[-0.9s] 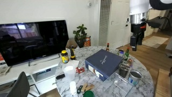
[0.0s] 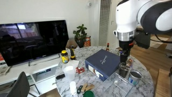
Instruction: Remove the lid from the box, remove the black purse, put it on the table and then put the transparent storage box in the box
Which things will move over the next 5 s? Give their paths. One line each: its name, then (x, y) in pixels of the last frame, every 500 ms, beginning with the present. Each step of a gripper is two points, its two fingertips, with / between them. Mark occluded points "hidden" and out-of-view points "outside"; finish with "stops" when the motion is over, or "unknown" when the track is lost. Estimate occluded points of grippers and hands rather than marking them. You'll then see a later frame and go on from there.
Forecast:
gripper: (127, 56)/(124, 64) (112, 62)/(108, 72) (109, 63)/(106, 72) (106, 65)/(103, 75) (102, 66)/(98, 75) (101, 64)/(98, 72) (100, 66)/(98, 69) (99, 66)/(99, 66) (99, 64)/(99, 65) (98, 61)/(96, 66) (105, 54)/(99, 59)

